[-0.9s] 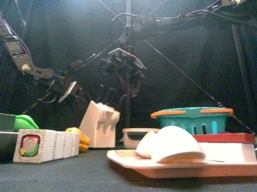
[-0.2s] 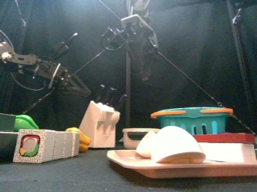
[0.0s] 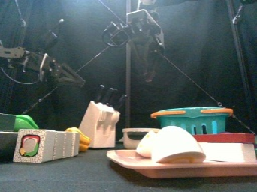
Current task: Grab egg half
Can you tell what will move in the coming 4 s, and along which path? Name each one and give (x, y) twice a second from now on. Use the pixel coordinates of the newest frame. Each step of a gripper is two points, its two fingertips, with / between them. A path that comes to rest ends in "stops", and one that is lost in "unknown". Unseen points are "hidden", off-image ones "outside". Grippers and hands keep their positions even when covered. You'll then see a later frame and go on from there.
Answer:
left gripper: (82, 85)/(84, 82) (71, 73)/(73, 70) (66, 62)/(68, 60) (85, 72)/(87, 70) (112, 89)/(114, 88) (139, 119)/(137, 118) (148, 135)/(143, 132) (149, 147)/(145, 142) (151, 149)/(147, 144)
right gripper: (147, 81)/(151, 81) (134, 79)/(138, 80) (136, 70)/(141, 79) (151, 73)/(154, 79) (163, 73)/(166, 78) (173, 81)/(175, 85) (172, 83)/(175, 87) (172, 84)/(175, 89) (172, 85)/(175, 90)

